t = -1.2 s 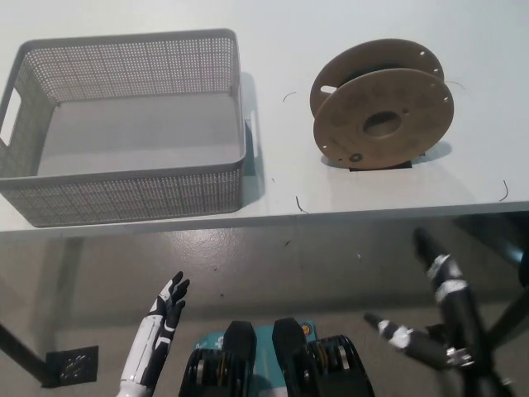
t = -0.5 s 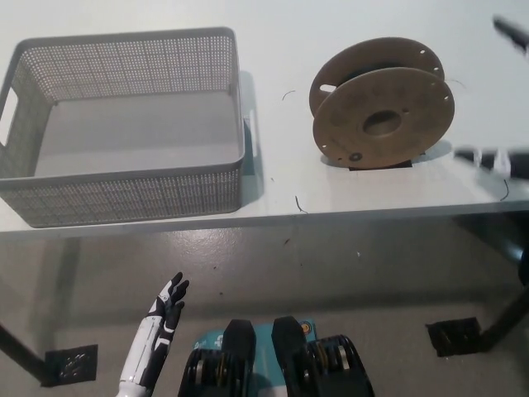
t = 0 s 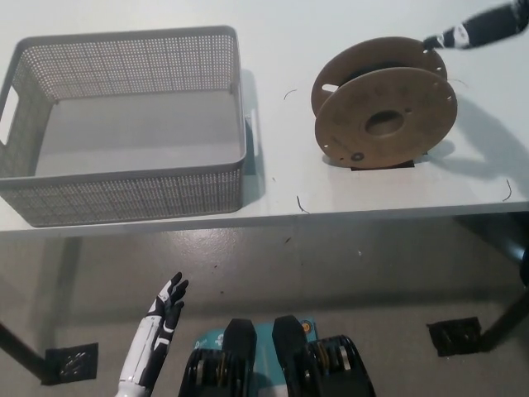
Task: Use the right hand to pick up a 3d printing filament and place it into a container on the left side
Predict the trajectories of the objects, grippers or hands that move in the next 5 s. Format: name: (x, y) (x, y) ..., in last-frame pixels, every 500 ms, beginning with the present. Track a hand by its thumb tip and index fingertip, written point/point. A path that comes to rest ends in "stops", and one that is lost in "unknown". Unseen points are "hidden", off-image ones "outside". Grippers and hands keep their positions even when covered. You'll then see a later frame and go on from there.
brown cardboard filament spool: (383, 103) (383, 103) (383, 103) (383, 103) (381, 102) (374, 98) (377, 95) (405, 93) (411, 118) (399, 75) (344, 27)
left robot hand: (182, 302)/(187, 281) (179, 300)/(186, 280) (186, 312)/(190, 281) (186, 312)/(190, 282) (187, 311)/(190, 280) (187, 308)/(191, 276) (187, 302)/(191, 271) (188, 299)/(192, 267) (188, 301)/(193, 271) (190, 303)/(194, 273) (193, 305)/(196, 275)
right robot hand: (424, 44)/(459, 0) (389, 28)/(405, 0) (374, 44)/(372, 0) (384, 77)/(367, 21) (388, 105)/(359, 43) (366, 97)/(348, 35) (361, 76)/(373, 24) (409, 59)/(449, 28) (441, 88)/(463, 103) (441, 61)/(417, 97) (392, 20)/(365, 37)

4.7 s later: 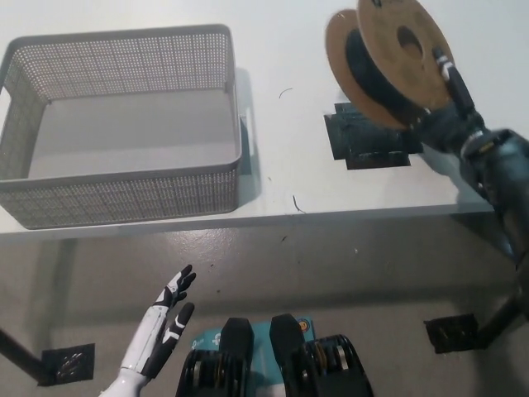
brown cardboard filament spool: (390, 57) (312, 7) (227, 16) (154, 66) (123, 109) (119, 117) stops
left robot hand: (192, 304)/(195, 274) (194, 305)/(197, 275) (197, 307)/(199, 276) (202, 309)/(205, 277) (206, 309)/(210, 277) (209, 309)/(213, 277) (209, 310)/(213, 278) (210, 311)/(213, 280) (211, 313)/(215, 284) (213, 313)/(217, 285) (217, 313)/(221, 285)
right robot hand: (436, 49)/(397, 87) (364, 0)/(343, 4) (267, 2)/(271, 5) (178, 13)/(200, 32) (115, 3)/(157, 37) outside outside (413, 0)/(430, 0) (423, 156)/(448, 94) (422, 281)/(448, 164) (379, 334)/(402, 224)

